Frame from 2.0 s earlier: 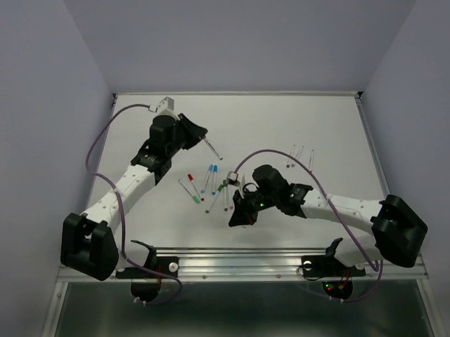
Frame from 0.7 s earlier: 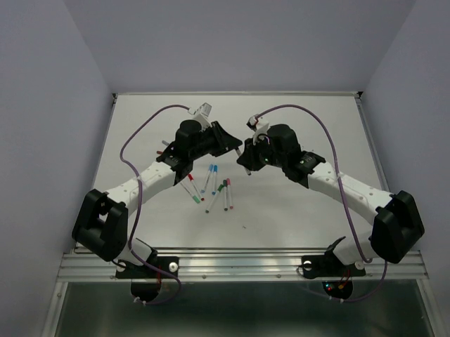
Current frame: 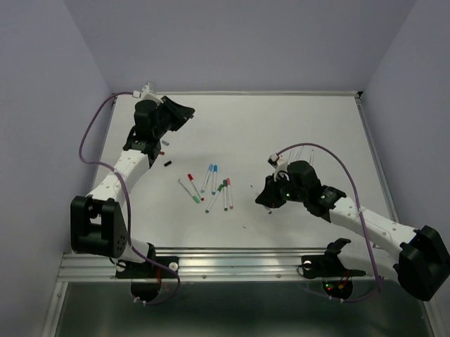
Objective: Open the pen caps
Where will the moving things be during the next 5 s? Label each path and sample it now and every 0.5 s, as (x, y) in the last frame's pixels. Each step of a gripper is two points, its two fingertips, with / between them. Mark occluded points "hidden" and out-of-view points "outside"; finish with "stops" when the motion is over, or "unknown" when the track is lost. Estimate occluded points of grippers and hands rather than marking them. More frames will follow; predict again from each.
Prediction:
white pen with dark blue end: (261, 199) (275, 177) (296, 167) (302, 164) (302, 166) hidden (302, 166) stops
dark blue cap: (193, 116) hidden hidden hidden (172, 153) (172, 153) hidden hidden hidden hidden hidden
white pen with pink end: (230, 194) (230, 194) (230, 194) (230, 194) (230, 194) (230, 194) (230, 194) (231, 194) (233, 194) (236, 192) (240, 176)
pink cap: (229, 181) (229, 181) (229, 181) (229, 181) (229, 181) (229, 181) hidden hidden hidden hidden (233, 163)
robot's left gripper: (192, 112)/(194, 110) (172, 134)/(175, 132) (169, 148)/(172, 146) (169, 145)/(173, 143) (165, 148)/(181, 140) (163, 145)/(184, 133) (161, 156)/(181, 143) (162, 158)/(182, 145) (162, 157)/(182, 145) (165, 156)/(185, 145) (202, 151)/(219, 146)
robot's right gripper: (255, 200)/(256, 199) (271, 177)/(273, 177) (302, 166)/(305, 166) (300, 161)/(304, 162) (293, 157)/(314, 164) (257, 165)/(279, 162) (228, 191)/(249, 184) (230, 193)/(252, 186) (230, 193)/(240, 189) (233, 191)/(236, 190) (237, 175)/(239, 174)

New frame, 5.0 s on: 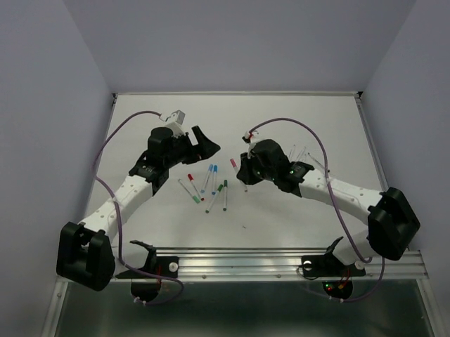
white pen with pink end: (240, 176) (235, 171) (232, 169) (232, 168) (238, 173) (250, 186) (281, 177) (304, 178) (310, 176) stops
pink cap: (233, 163) (229, 158) (226, 155) (224, 151) (221, 142) (195, 126) (171, 145) (171, 159) (175, 161) stops
robot's left gripper: (202, 151)/(219, 146) (222, 150)/(233, 148) (229, 149)/(230, 148) (226, 147)/(228, 146) (227, 145)/(229, 144) (172, 100)/(175, 98) (166, 141)/(169, 139) (167, 157)/(170, 156) (166, 160)/(178, 153) (163, 142)/(181, 131) (156, 150)/(176, 137)
robot's right gripper: (237, 175)/(239, 174) (231, 169)/(233, 168) (228, 167)/(230, 166) (226, 164)/(228, 162) (223, 164)/(225, 162) (243, 203)/(245, 202) (275, 172)/(278, 172) (301, 175)/(304, 175) (311, 174)/(313, 175) (305, 170)/(316, 174) (266, 171)/(289, 170)

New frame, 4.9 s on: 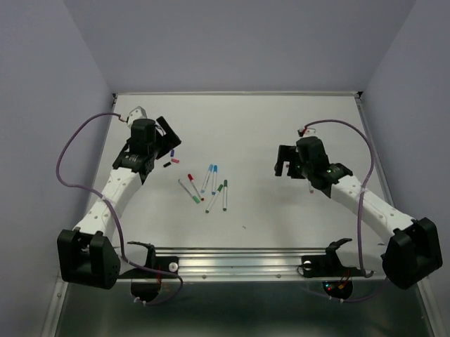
white pen with dark green end: (225, 196) (225, 196) (227, 196) (232, 195) (236, 178) (229, 168) (226, 165) (224, 163) (220, 163) (200, 133) (207, 140)
dark green cap: (226, 183) hidden hidden hidden (231, 159) (223, 154) (220, 151) (218, 150) (214, 150) (192, 120) (198, 127)
robot's left gripper: (157, 149)/(177, 137) (154, 154)/(174, 140) (154, 154)/(174, 141) (155, 154)/(175, 141) (192, 152)/(210, 145) (215, 150)/(229, 145) (222, 148)/(224, 147) (219, 145)/(222, 144) (216, 145)/(219, 144) (174, 96)/(177, 94) (195, 124)/(198, 123)
robot's right gripper: (276, 166)/(299, 167) (223, 194)/(245, 185) (221, 195)/(239, 188) (231, 193)/(232, 193) (240, 177)/(241, 176) (228, 165)/(230, 164) (225, 163)/(227, 162) (222, 160)/(225, 158) (218, 163)/(220, 161) (229, 231)/(229, 231) (229, 170)/(238, 164)

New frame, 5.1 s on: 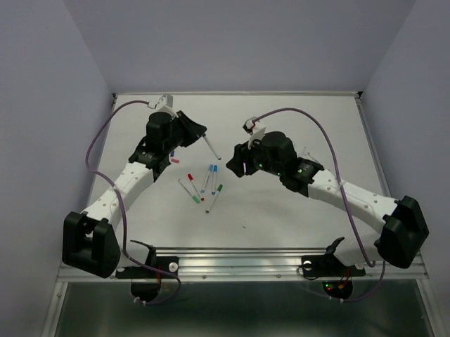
white pen with dark green end: (211, 146) (230, 165) (245, 190) (272, 185) (291, 174) (291, 177) (289, 180) stops
dark green cap: (202, 133) (200, 131) (178, 120) hidden hidden (172, 166) stops
white pen with green end: (214, 199) (214, 199) (214, 199) (214, 199) (214, 199) (214, 199) (214, 199) (214, 199) (214, 199) (223, 198) (237, 192)
green cap: (220, 187) (220, 187) (220, 187) (220, 187) (220, 187) (220, 187) (220, 187) hidden hidden hidden (235, 178)
robot's left gripper: (201, 128)/(204, 127) (216, 135)/(219, 133) (184, 118)/(187, 116) (166, 139)/(169, 137) (163, 162)/(166, 159) (163, 164)/(167, 162) (160, 161)/(180, 150) (152, 151)/(172, 137) (151, 161)/(171, 146) (151, 160)/(171, 146) (160, 157)/(180, 144)
robot's right gripper: (225, 165)/(236, 158) (219, 152)/(220, 151) (240, 195)/(241, 194) (275, 173)/(277, 173) (291, 172)/(293, 173) (291, 175)/(295, 176) (280, 172)/(299, 174) (224, 183)/(248, 180) (211, 196)/(234, 193) (222, 201)/(231, 199) (234, 198)/(236, 197)

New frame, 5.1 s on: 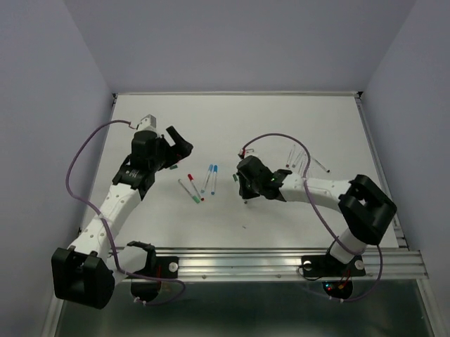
white pen with green end: (240, 190) (224, 172) (223, 169) (221, 166) (219, 163) (223, 172) (241, 205) (268, 178) (279, 175) stops
green cap: (235, 178) (217, 158) (215, 155) (214, 153) (213, 151) (212, 151) hidden hidden hidden hidden (167, 170)
robot's left gripper: (172, 155)/(191, 145) (206, 149)/(220, 145) (213, 148)/(220, 146) (214, 148)/(220, 146) (215, 147)/(218, 146) (214, 147)/(217, 146) (162, 101)/(164, 99) (157, 157)/(160, 154) (156, 175)/(159, 172) (162, 173)/(166, 170) (160, 173)/(172, 164)
robot's right gripper: (239, 192)/(241, 191) (224, 174)/(225, 173) (220, 173)/(222, 172) (219, 167)/(221, 166) (213, 168)/(221, 162) (212, 162)/(214, 161) (234, 216)/(235, 215) (264, 174)/(266, 174) (277, 171)/(281, 171) (273, 167)/(290, 168) (251, 169)/(273, 166)

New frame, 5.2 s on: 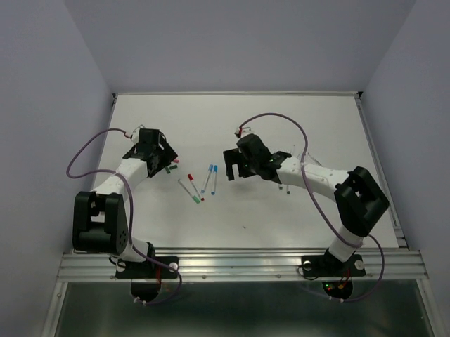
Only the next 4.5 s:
white pen with bright blue end: (214, 180) (214, 180) (218, 180) (225, 176) (229, 169) (228, 168) (228, 170) (229, 171) (239, 188) (262, 183)
bright blue cap: (215, 168) hidden hidden hidden (222, 156) (221, 157) (222, 158) hidden hidden hidden
robot's left gripper: (158, 169)/(173, 156) (159, 161)/(177, 147) (159, 162)/(177, 148) (166, 161)/(185, 148) (202, 153)/(218, 147) (222, 155)/(227, 154) (224, 153)/(227, 152) (227, 155)/(230, 154) (221, 140)/(225, 139) (175, 116)/(178, 113)
robot's right gripper: (227, 171)/(249, 165) (212, 175)/(232, 168) (216, 180)/(225, 177) (230, 179)/(230, 179) (228, 167)/(228, 166) (225, 168)/(225, 168) (226, 170)/(226, 170) (224, 172)/(230, 168) (229, 177)/(231, 176) (255, 192)/(257, 192)

